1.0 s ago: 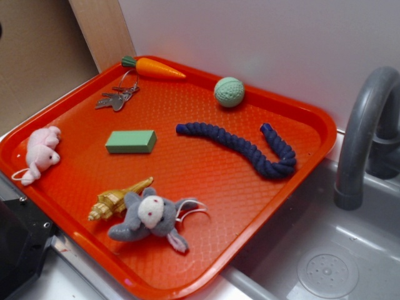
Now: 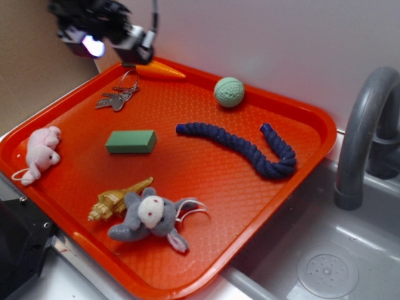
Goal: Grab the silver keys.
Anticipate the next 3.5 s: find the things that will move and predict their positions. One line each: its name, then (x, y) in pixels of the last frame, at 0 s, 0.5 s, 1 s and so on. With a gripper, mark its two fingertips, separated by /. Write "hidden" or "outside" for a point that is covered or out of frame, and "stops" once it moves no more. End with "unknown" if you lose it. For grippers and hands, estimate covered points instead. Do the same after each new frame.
silver keys on a ring: (119, 94) (119, 94) (119, 94) (119, 94) (119, 94) (117, 92) (112, 77) (55, 38)
robot's right gripper: (96, 53)/(134, 57) (121, 60)/(156, 70) (86, 43)/(121, 52) (93, 72)/(126, 85) (114, 82)/(140, 91) (125, 88)/(136, 93) (102, 60)/(111, 60) outside

